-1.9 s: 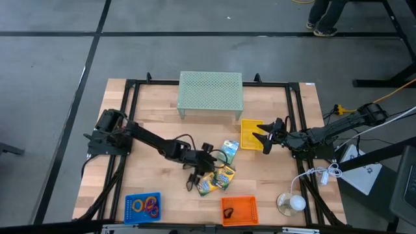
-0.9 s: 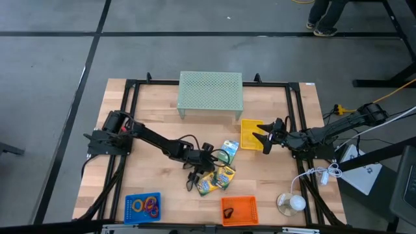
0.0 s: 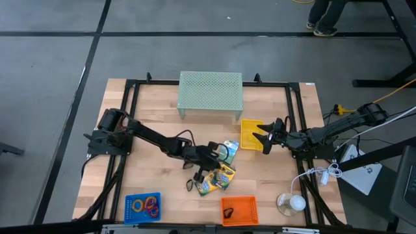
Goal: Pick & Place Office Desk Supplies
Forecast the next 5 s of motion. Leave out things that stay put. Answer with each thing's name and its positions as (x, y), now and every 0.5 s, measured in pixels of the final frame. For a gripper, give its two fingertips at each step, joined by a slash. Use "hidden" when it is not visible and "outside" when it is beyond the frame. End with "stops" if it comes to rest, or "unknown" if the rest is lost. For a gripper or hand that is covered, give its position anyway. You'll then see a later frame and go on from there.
black binder clip: (218, 167) (224, 189) (229, 190) (232, 187) (230, 191) (229, 196) (228, 205) (228, 205) (226, 206) (226, 208) (231, 207)
robot's left gripper: (220, 168)/(220, 168) (223, 189)/(223, 189) (229, 189)/(228, 189) (231, 186)/(231, 186) (229, 188)/(229, 188) (228, 198)/(228, 198) (226, 203)/(226, 203) (226, 203)/(226, 203) (225, 203)/(225, 203) (228, 209)/(228, 209) (234, 204)/(232, 207)
robot's right gripper: (253, 133)/(257, 126) (253, 132)/(258, 125) (253, 132)/(258, 125) (252, 135)/(256, 128) (267, 161)/(261, 149) (277, 162)/(270, 150) (280, 169)/(271, 158) (270, 161)/(265, 149) (267, 159)/(263, 148) stops

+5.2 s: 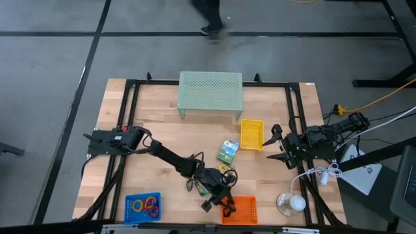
black binder clip: hidden hidden hidden hidden hidden (192, 165) (197, 171) (214, 186) (228, 200) (232, 206) (229, 208)
robot's left gripper: (234, 204)/(230, 209) (235, 194)/(231, 201) (211, 158)/(210, 166) (193, 163)/(193, 170) (189, 164)/(188, 171) (191, 165)/(190, 170) (198, 174)/(198, 174) (214, 183)/(214, 183) (231, 204)/(231, 204) (233, 207)/(233, 207) (235, 207)/(230, 212)

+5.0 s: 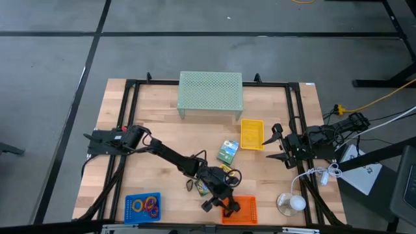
robot's left gripper: (235, 207)/(230, 212) (228, 211)/(223, 215) (229, 206)/(224, 210) (229, 203)/(224, 207) (227, 175)/(224, 180) (207, 156)/(207, 162) (194, 149)/(195, 157) (195, 156)/(197, 165) (193, 153)/(194, 161) (195, 156)/(196, 161) (210, 159)/(210, 159)

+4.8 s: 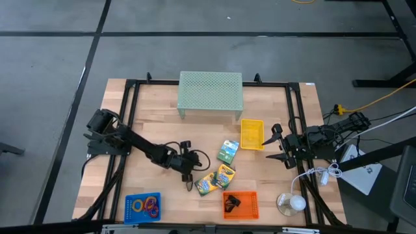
black binder clip: (198, 164) (217, 175) (224, 190) (236, 205) (234, 208) (233, 211) stops
robot's left gripper: (200, 158)/(200, 159) (223, 178)/(223, 179) (230, 188)/(230, 188) (243, 203)/(242, 204) (243, 202)/(239, 207) (245, 178)/(243, 185) (235, 170)/(233, 178) (226, 156)/(226, 163) (214, 155)/(216, 163) (208, 157)/(211, 164) (198, 170)/(201, 177)

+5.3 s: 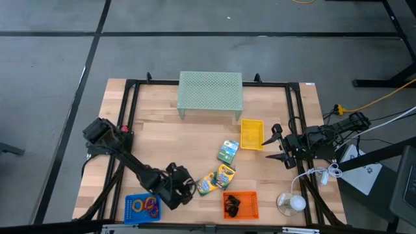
black binder clip: (189, 185) (189, 185) hidden hidden hidden hidden hidden hidden hidden (205, 170) (217, 180)
robot's left gripper: (192, 176)/(196, 182) (189, 174)/(193, 180) (188, 173)/(192, 178) (187, 171)/(191, 175) (185, 169)/(190, 173) (185, 168)/(190, 172) (185, 169)/(189, 173) (186, 171)/(188, 175) (195, 168)/(195, 168) (201, 164)/(201, 164) (221, 171)/(221, 171)

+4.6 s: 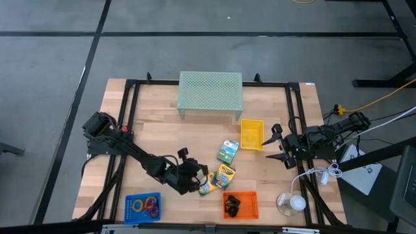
black binder clip: (205, 170) (221, 183) (237, 195) (239, 198) (241, 200) stops
robot's left gripper: (204, 164)/(204, 164) (223, 173)/(223, 173) (238, 187)/(238, 187) (239, 193)/(239, 193) (240, 190)/(239, 196) (241, 187)/(240, 194) (238, 190)/(236, 198) (215, 180)/(214, 187) (197, 164)/(196, 170) (202, 155)/(201, 161) (193, 145)/(191, 152)
robot's right gripper: (266, 157)/(262, 145) (266, 157)/(262, 145) (266, 157)/(262, 145) (266, 157)/(262, 145) (266, 157)/(262, 145) (266, 157)/(262, 145) (265, 155)/(262, 144) (269, 138)/(267, 127) (259, 127)/(261, 118) (240, 128)/(243, 118) (219, 122)/(223, 112)

